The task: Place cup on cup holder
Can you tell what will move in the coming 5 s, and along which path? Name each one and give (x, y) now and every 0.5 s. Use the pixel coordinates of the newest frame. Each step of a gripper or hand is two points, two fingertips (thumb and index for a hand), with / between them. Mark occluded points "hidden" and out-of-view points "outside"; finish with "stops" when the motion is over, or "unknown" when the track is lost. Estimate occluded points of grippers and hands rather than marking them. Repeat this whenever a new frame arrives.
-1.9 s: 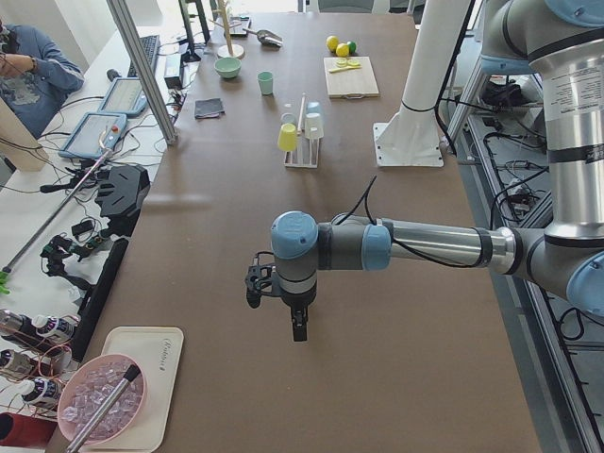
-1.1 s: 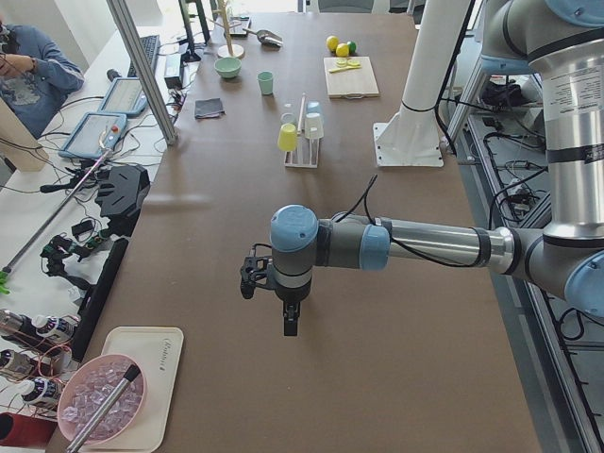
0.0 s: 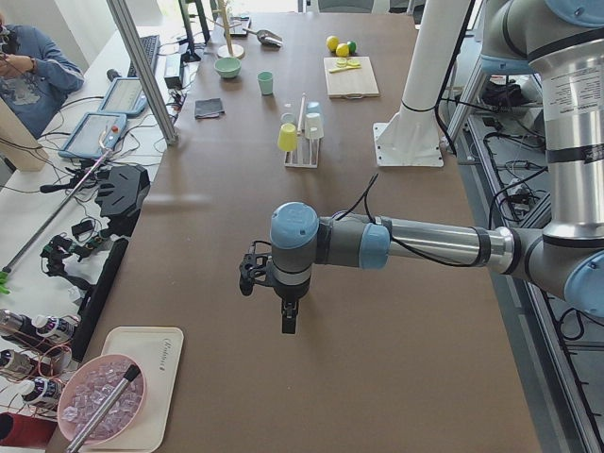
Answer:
robot's left gripper: (288, 329)/(291, 295) (288, 327)/(292, 294) (287, 314)/(291, 284) (288, 295)/(293, 267) (311, 291)/(311, 265) (322, 280)/(321, 256) (320, 271)/(322, 248) (298, 268)/(311, 246) (278, 276)/(297, 256) stops
robot's right gripper: (307, 6)/outside (307, 6)/outside (306, 6)/outside (302, 5)/outside (291, 9)/(290, 1) (286, 27)/(286, 19) (280, 46)/(281, 38) (258, 52)/(259, 42) (240, 57)/(240, 47) (234, 63)/(234, 53) (236, 71)/(233, 61)

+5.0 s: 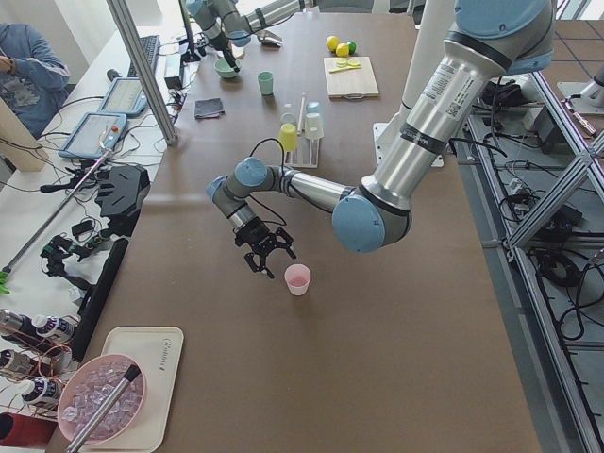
pink cup: (297, 279) (297, 279) (297, 279) (298, 281) (298, 282) (299, 284) (298, 274) (296, 262) (297, 226) (298, 189) (301, 154)
green cup: (266, 83) (266, 83) (266, 83) (266, 83) (266, 83) (266, 83) (266, 83) (266, 83) (258, 77) (249, 70) (241, 66)
robot's left gripper: (275, 278)/(295, 260) (276, 281)/(297, 264) (279, 284)/(299, 266) (283, 288)/(303, 270) (287, 292)/(306, 273) (291, 297)/(310, 278) (294, 299)/(311, 281) (292, 277)/(305, 262) (299, 247)/(313, 234) (291, 202)/(305, 191) (294, 156)/(309, 147)
robot's right gripper: (236, 72)/(233, 62) (244, 80)/(240, 70) (250, 87)/(246, 77) (258, 93)/(253, 83) (265, 94)/(258, 84) (269, 91)/(261, 82) (270, 93)/(263, 83) (270, 92)/(264, 85) (262, 85)/(256, 78) (249, 81)/(243, 74) (242, 76)/(236, 69)

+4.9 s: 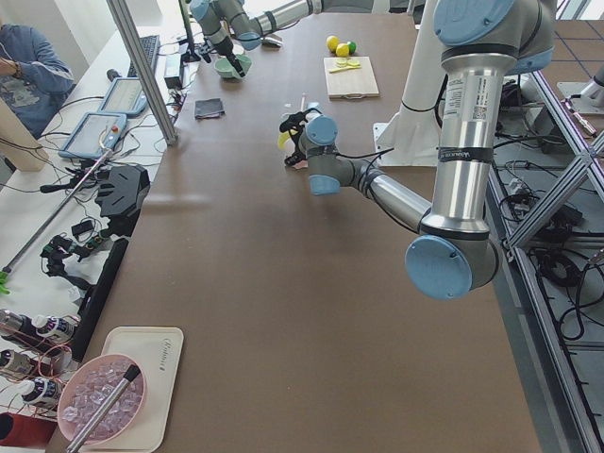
pink cup: (299, 159) (307, 133) (314, 110) (312, 110) (311, 110) (310, 111) (310, 114) (311, 117) (312, 121) (313, 124) (314, 133)
green cup: (242, 65) (239, 71) (238, 76) (246, 77) (255, 78) (261, 78) (263, 78) (267, 82) (273, 91) (279, 100) (282, 103)
robot's left gripper: (292, 162)/(306, 153) (305, 133)/(320, 124) (310, 122)/(322, 113) (311, 122)/(322, 114) (306, 122)/(317, 113) (305, 121)/(315, 111) (306, 125)/(316, 115) (306, 128)/(316, 118) (306, 131)/(315, 121) (306, 134)/(315, 123) (306, 136)/(319, 121)
robot's right gripper: (242, 77)/(237, 70) (240, 77)/(234, 71) (236, 83)/(229, 78) (241, 86)/(234, 83) (247, 80)/(239, 79) (266, 81)/(255, 83) (271, 75)/(259, 78) (262, 82)/(250, 85) (270, 95)/(258, 97) (279, 103)/(267, 105) (282, 104)/(270, 106)

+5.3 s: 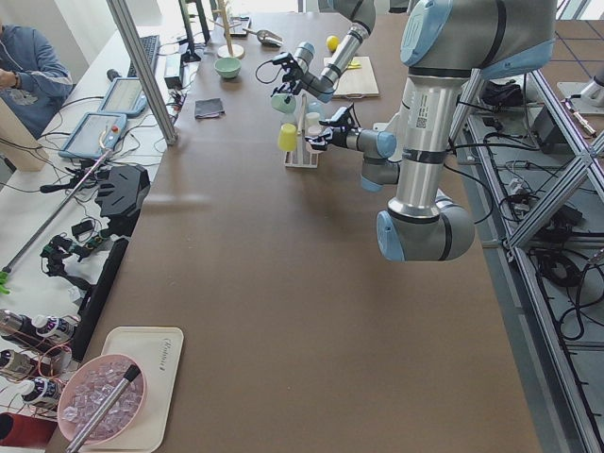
robot's left gripper: (305, 138)/(318, 123) (310, 154)/(324, 140) (303, 186)/(316, 170) (280, 228)/(289, 207) (274, 262)/(275, 235) (276, 312)/(280, 280) (288, 343)/(294, 306) (294, 349)/(299, 312) (294, 353)/(299, 315) (294, 360)/(298, 321) (290, 369)/(295, 330)
robot's right gripper: (283, 103)/(271, 106) (284, 103)/(272, 105) (284, 97)/(267, 100) (262, 81)/(246, 83) (240, 82)/(230, 81) (248, 77)/(245, 74) (281, 56)/(280, 53) (305, 41)/(305, 35) (305, 22)/(300, 13) (305, 21)/(304, 14) (303, 13)/(303, 6)

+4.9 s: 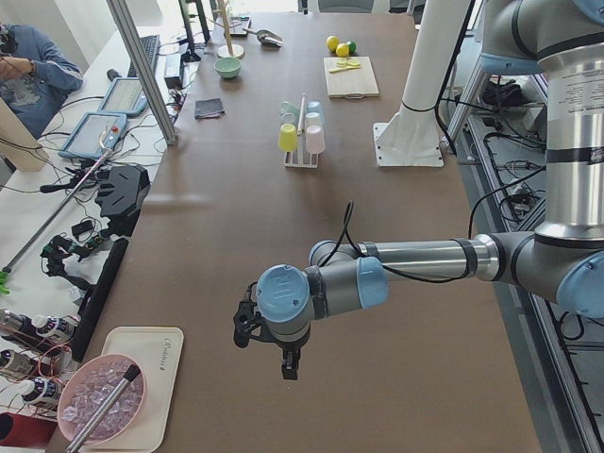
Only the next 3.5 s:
hand on the left: outside outside (12, 249)/(21, 248) (16, 253)/(25, 256) (21, 258)/(29, 263) (24, 260)/(31, 267) (23, 260)/(28, 268) (22, 260)/(25, 267)
robot's left gripper: (293, 367)/(297, 328) (280, 371)/(288, 332) (275, 367)/(283, 328) (267, 359)/(275, 321) (262, 347)/(272, 311) (260, 336)/(270, 300) (259, 330)/(268, 295) (258, 325)/(268, 291)

